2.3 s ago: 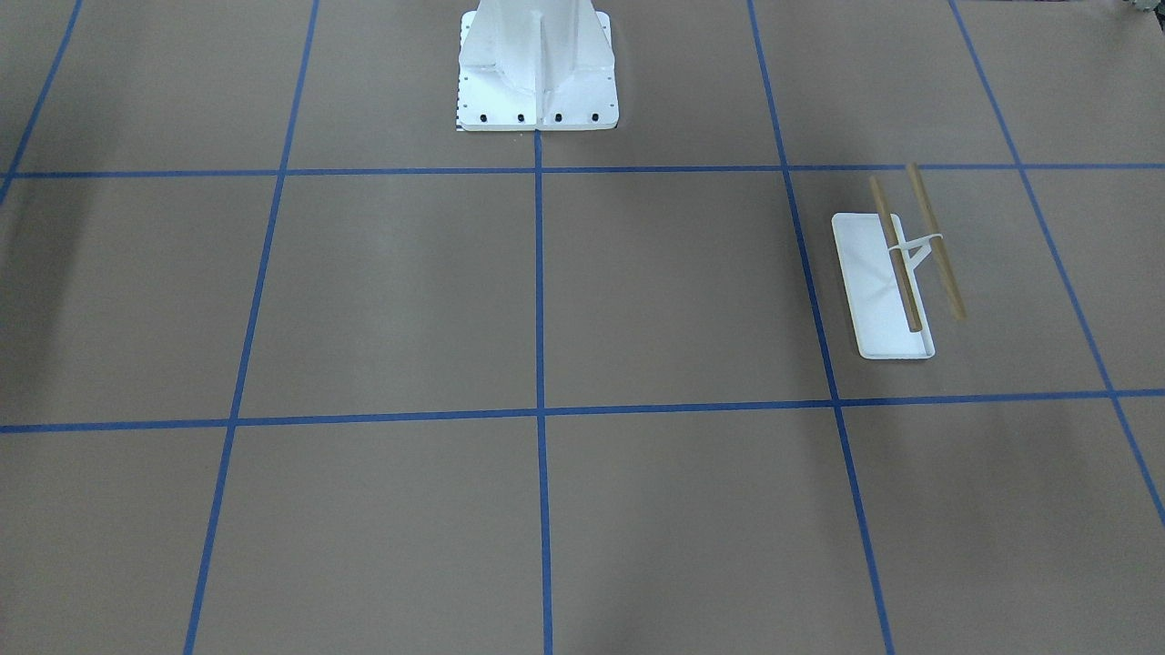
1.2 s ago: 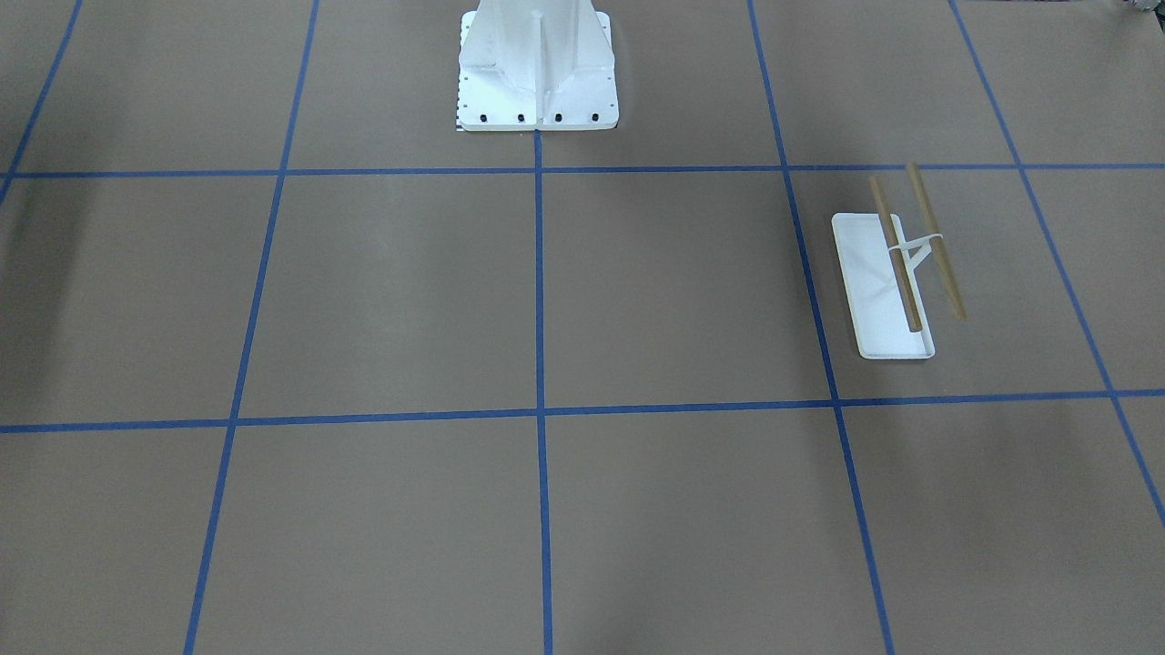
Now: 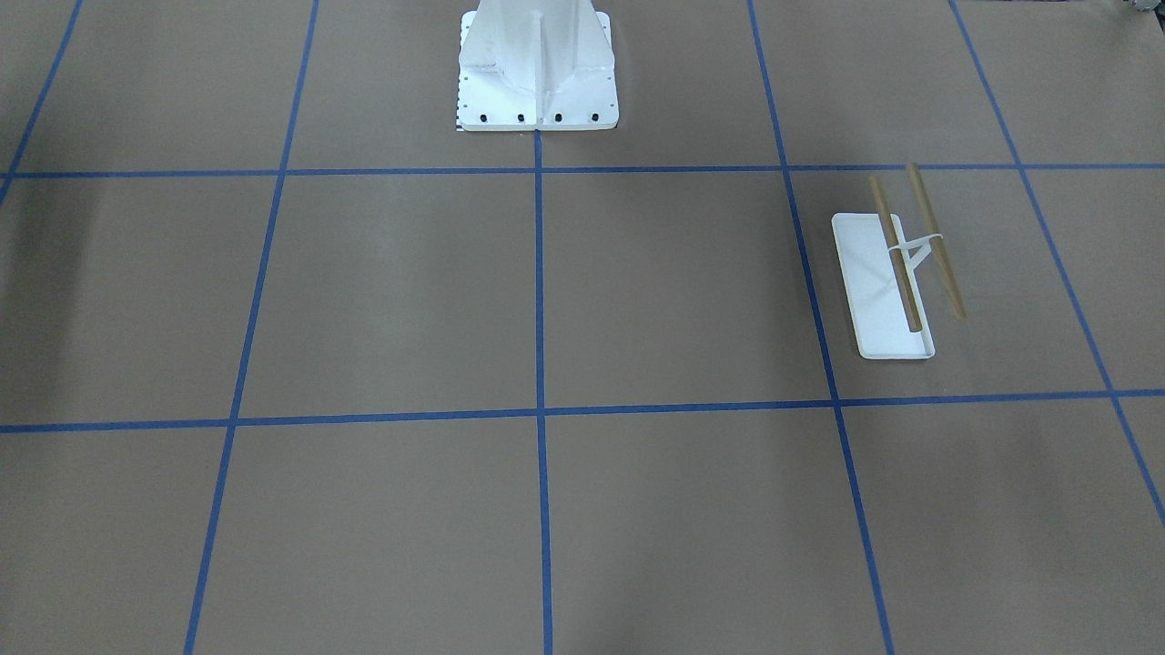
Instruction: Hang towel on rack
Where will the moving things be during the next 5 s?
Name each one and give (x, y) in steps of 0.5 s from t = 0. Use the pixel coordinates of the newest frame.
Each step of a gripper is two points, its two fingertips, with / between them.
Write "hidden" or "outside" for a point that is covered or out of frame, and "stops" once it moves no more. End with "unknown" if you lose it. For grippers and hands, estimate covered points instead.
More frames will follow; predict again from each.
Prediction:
robot's left gripper: outside outside outside outside outside outside outside outside outside/(1161, 262) outside/(1159, 286) (1086, 306)/(1035, 325)

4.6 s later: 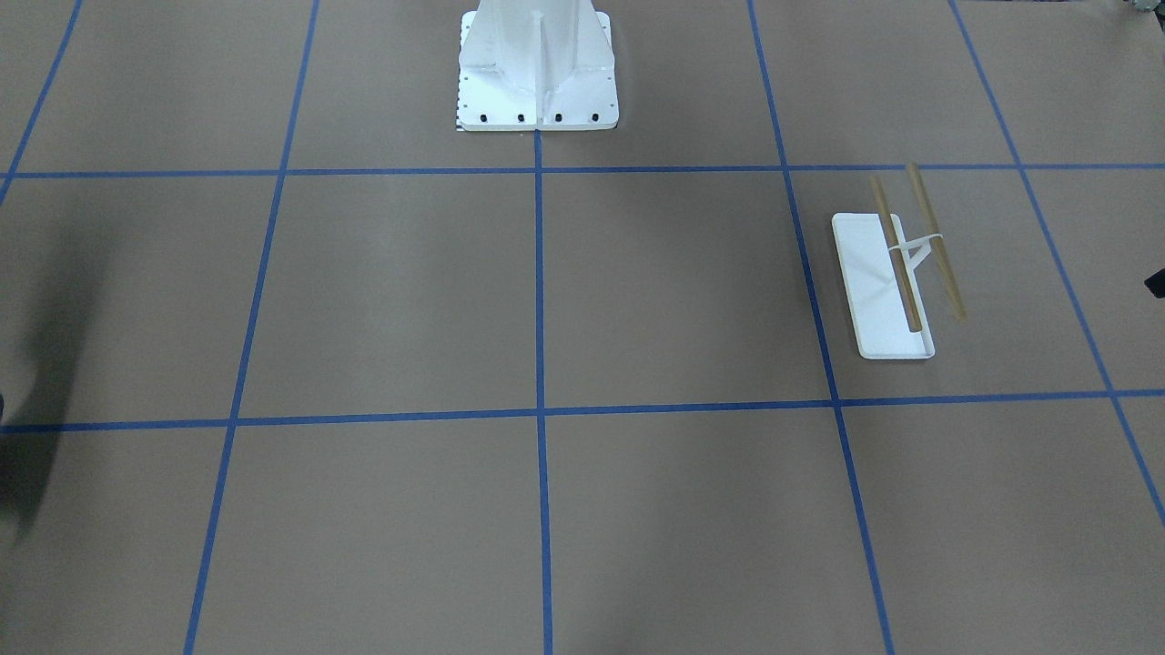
blue and grey towel: hidden (95, 395) (211, 341) (342, 281) (456, 229) (467, 223) (476, 218) stops
robot's left gripper: outside/(1153, 291) (1064, 308)/(1013, 327) (852, 289)/(798, 310) (750, 267)/(692, 284) (655, 247)/(591, 260) (573, 251)/(507, 264) (525, 252)/(456, 263) (510, 248)/(441, 259) (501, 247)/(440, 257) (472, 256)/(469, 257) (475, 257)/(468, 258)
robot's right gripper: outside outside (193, 261)/(192, 262) (380, 182)/(378, 183) (450, 149)/(449, 150) (462, 139)/(462, 140) (475, 128)/(474, 129) stops

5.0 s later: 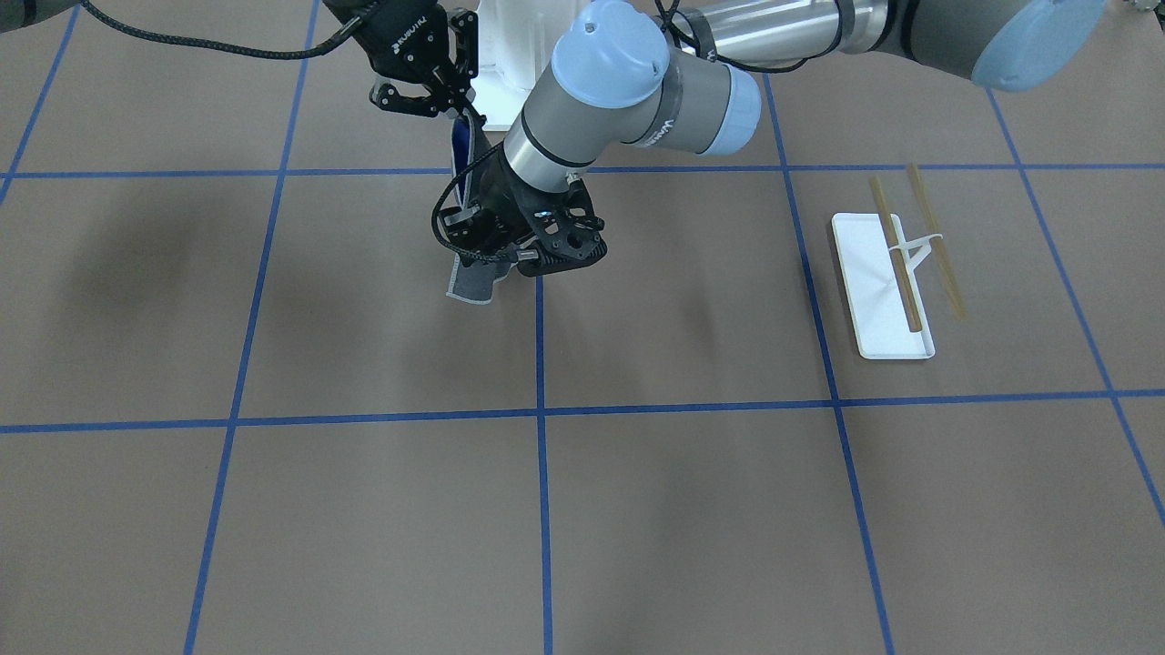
blue and grey towel: (477, 217) (478, 217) (479, 216) (477, 215) (475, 216) (479, 250) (565, 265) (677, 271) (789, 277) (861, 267) (916, 251)
robot's left gripper: (474, 257)/(469, 258) (502, 255)/(439, 262) (501, 249)/(434, 255) (498, 248)/(436, 254) (480, 256)/(461, 259) (481, 271)/(479, 271) (530, 291)/(529, 291) (674, 277)/(673, 278) (805, 264)/(804, 264) (910, 249)/(909, 249) (985, 239)/(984, 240)
robot's right gripper: (476, 126)/(476, 127) (479, 126)/(478, 127) (481, 125)/(480, 126) (481, 124)/(480, 125) (479, 125)/(478, 125) (458, 125)/(456, 128) (379, 113)/(328, 149) (218, 164)/(126, 190) (41, 229)/outside outside outside

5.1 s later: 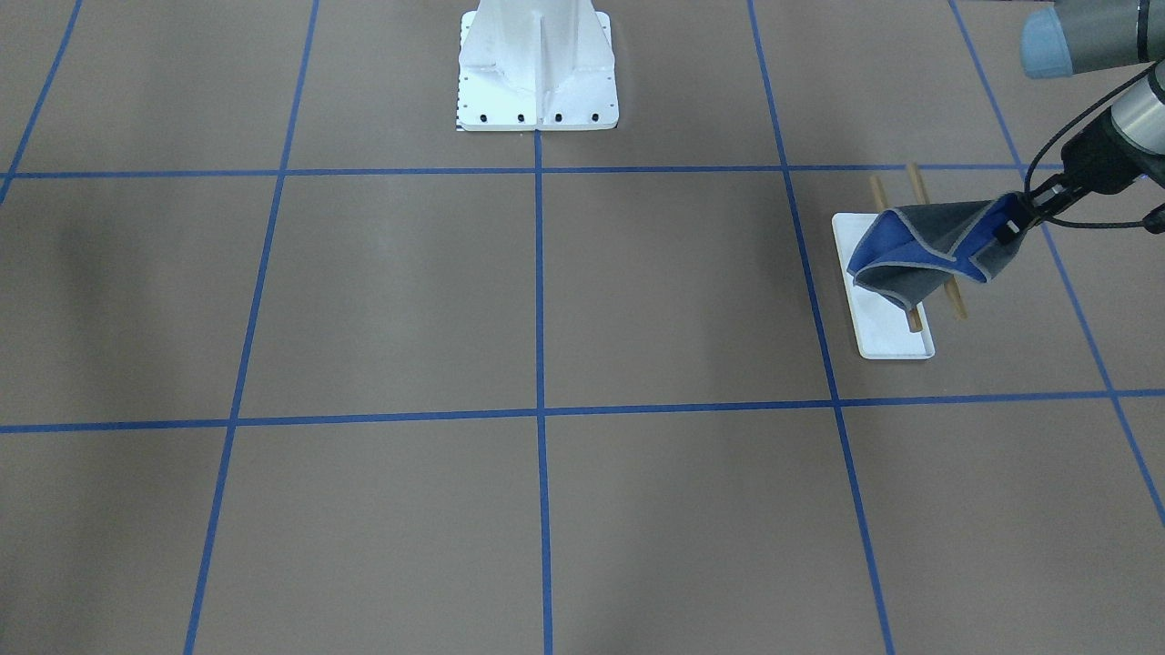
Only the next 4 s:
robot's left gripper: (998, 240)/(997, 240) (1018, 246)/(1001, 254) (1059, 246)/(1018, 264) (1147, 253)/(1098, 263) outside outside outside outside outside

